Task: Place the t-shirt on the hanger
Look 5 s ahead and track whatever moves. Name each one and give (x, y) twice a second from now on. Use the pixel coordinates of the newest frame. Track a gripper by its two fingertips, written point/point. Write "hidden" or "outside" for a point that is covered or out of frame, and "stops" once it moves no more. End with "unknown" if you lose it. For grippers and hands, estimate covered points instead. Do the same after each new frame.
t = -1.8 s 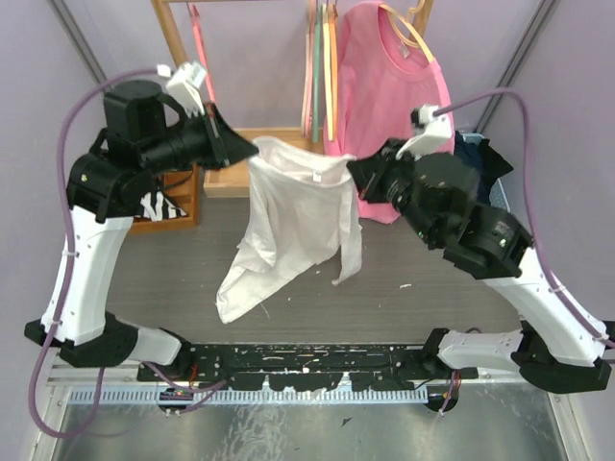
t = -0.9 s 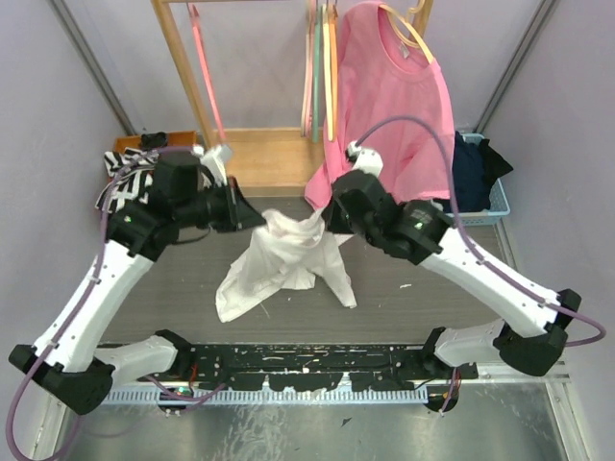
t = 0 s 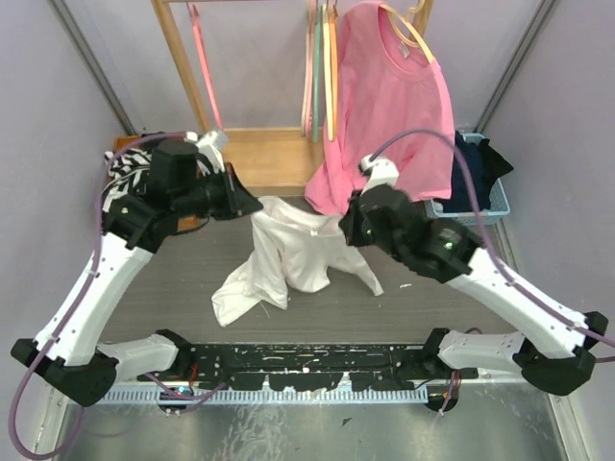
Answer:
white t-shirt: (288, 255) (295, 268) (298, 272) stops
orange hanger with wavy bar: (333, 69) (333, 69) (333, 69) (333, 69) (333, 69) (332, 69) (333, 69) (335, 70) (343, 69) (347, 66) (350, 63)
robot's left gripper: (260, 205)/(260, 205) (267, 269)/(267, 269) (271, 269)/(271, 269) (269, 271)/(269, 271) (271, 275)/(271, 275) (271, 279)/(271, 279) (269, 277)/(269, 277) (267, 277)/(267, 277) (264, 277)/(264, 277) stops
robot's right gripper: (342, 224)/(343, 224) (336, 262)/(337, 262) (324, 255)/(339, 252) (338, 148)/(362, 148) (337, 91)/(362, 91) (340, 72)/(360, 73) (331, 75)/(351, 76) (326, 78)/(346, 79) (337, 78)/(351, 80) (348, 74)/(354, 74) (348, 68)/(355, 68)

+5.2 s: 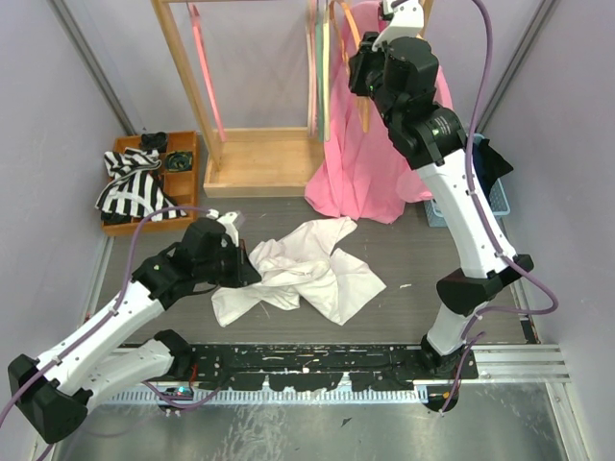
white t-shirt: (300, 272) (300, 272) (300, 272) (299, 271) (299, 271) (299, 271) (299, 271) (299, 271) (295, 269) (289, 267) (285, 268)
orange hanger with wavy bar: (352, 61) (370, 77) (402, 136) (402, 242) (363, 278) (352, 274) (347, 268) (340, 261) (335, 252) (335, 243) (335, 248)
robot's left gripper: (259, 277)/(259, 277) (257, 277)/(257, 277) (261, 272)/(261, 272) (256, 267)/(256, 267) (252, 267)/(252, 267) (250, 269)/(250, 269) (251, 275)/(251, 275) (256, 264)/(256, 264) (258, 245)/(258, 245) (256, 207)/(256, 207) (250, 233)/(250, 233)
robot's right gripper: (351, 60)/(358, 60) (372, 69)/(379, 69) (412, 141)/(419, 142) (411, 245)/(416, 243) (382, 280)/(385, 277) (371, 273)/(374, 271) (361, 265)/(365, 262) (352, 260)/(355, 256) (351, 257)/(353, 253) (353, 235)/(355, 230) (355, 252)/(358, 247)

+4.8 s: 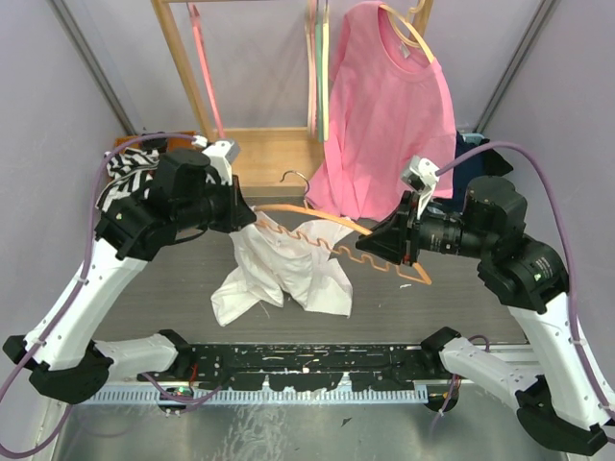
white t-shirt: (284, 266) (286, 272) (286, 272) (280, 273) (269, 263) stops
orange hanger with wavy bar: (336, 236) (332, 273) (322, 263) (319, 252) (332, 251) (329, 276) (325, 269) (323, 271) (325, 275) (322, 267) (317, 258)
robot's left gripper: (253, 216)/(253, 216) (245, 253)/(245, 253) (246, 260)/(246, 260) (248, 243)/(248, 243) (259, 228)/(259, 228) (256, 256)/(256, 256) (258, 252)/(258, 252) (251, 244)/(251, 244) (249, 240)/(249, 240) (249, 233)/(249, 233) (256, 234)/(256, 234)
robot's right gripper: (356, 242)/(359, 237) (351, 273)/(353, 269) (338, 262)/(340, 259) (334, 255)/(335, 251) (349, 254)/(351, 249) (344, 279)/(346, 277) (338, 272)/(340, 269) (338, 275)/(340, 271) (342, 280)/(344, 277) (340, 270)/(341, 266) (330, 259)/(331, 256)

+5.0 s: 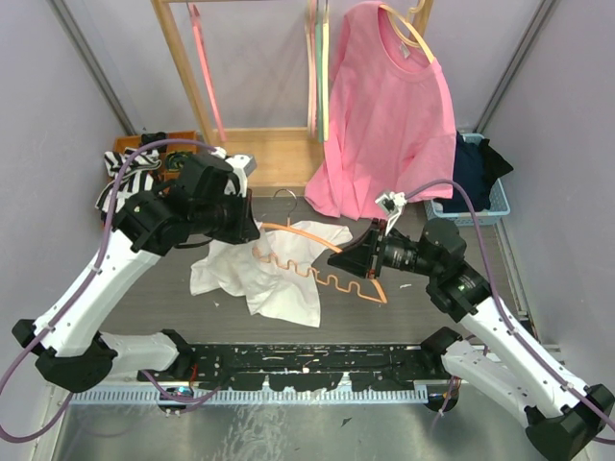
white t-shirt: (268, 268) (256, 267) (236, 263) (234, 263) (234, 264) (233, 265) (231, 270) stops
orange hanger with wavy bar: (316, 257) (302, 266) (303, 265) (298, 264) (296, 265) (294, 266) (291, 265) (292, 261) (317, 256) (319, 259) (318, 262)
robot's left gripper: (257, 234)/(257, 234) (263, 239)/(263, 239) (267, 229)/(267, 229) (250, 220)/(260, 223) (242, 218)/(251, 220) (243, 224)/(243, 224) (233, 224)/(241, 226) (205, 249)/(221, 250) (209, 231)/(219, 232) (198, 220)/(211, 221) (195, 219)/(208, 221)
robot's right gripper: (328, 259)/(330, 257) (310, 270)/(311, 267) (311, 270)/(312, 267) (315, 272)/(316, 268) (314, 273)/(314, 269) (315, 277)/(315, 274) (315, 277)/(315, 273) (314, 269)/(316, 266) (331, 265)/(334, 263) stops

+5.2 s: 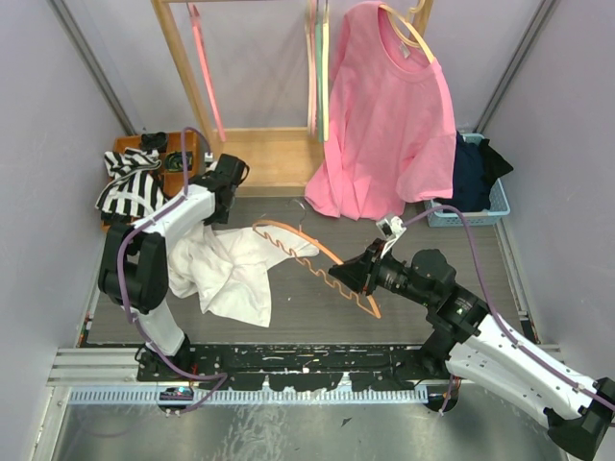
orange hanger with wavy bar: (316, 262) (317, 264) (318, 267) (318, 267) (301, 266) (286, 266) (286, 265) (288, 266) (288, 260) (284, 257) (276, 259)
robot's left gripper: (191, 218)/(210, 220) (193, 218)/(199, 218) (187, 219)/(202, 221) (189, 221)/(190, 221) (199, 224)/(199, 224) (198, 229)/(198, 229) (193, 232)/(193, 232) (192, 232)/(192, 232) (191, 232)/(191, 232) (191, 233)/(191, 233) (195, 228)/(195, 228)
robot's right gripper: (330, 270)/(333, 267) (330, 272)/(333, 270) (331, 275)/(333, 273) (332, 276)/(334, 274) (322, 279)/(324, 277) (308, 273)/(310, 271) (305, 269)/(307, 266) (310, 272)/(312, 269) (308, 268)/(310, 265) (308, 263)/(309, 260) (299, 268)/(300, 265)

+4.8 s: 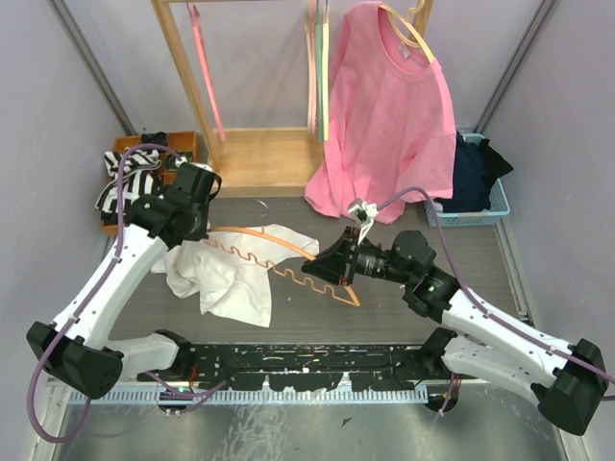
white t-shirt: (230, 269) (227, 265) (220, 261) (207, 260) (212, 266) (209, 261) (207, 260) (208, 259) (208, 259) (207, 245) (206, 223)
orange hanger with wavy bar: (280, 258) (272, 259) (265, 251) (270, 256) (280, 263) (273, 254) (270, 253) (270, 256) (269, 259) (265, 254) (258, 242)
robot's left gripper: (192, 231)/(193, 232) (199, 226)/(200, 226) (210, 223)/(211, 223) (206, 213)/(207, 213) (213, 211)/(214, 211) (218, 216)/(219, 216) (248, 218)/(248, 218) (238, 228)/(245, 229) (231, 230)/(239, 232) (232, 225)/(232, 225) (238, 211)/(238, 211)
robot's right gripper: (302, 267)/(304, 264) (292, 266)/(293, 263) (280, 256)/(281, 253) (291, 265)/(290, 262) (299, 277)/(298, 273) (284, 261)/(283, 258) (280, 259)/(279, 256) (285, 269)/(283, 267) (282, 275)/(280, 273) (271, 270)/(269, 269) (261, 270)/(259, 269)

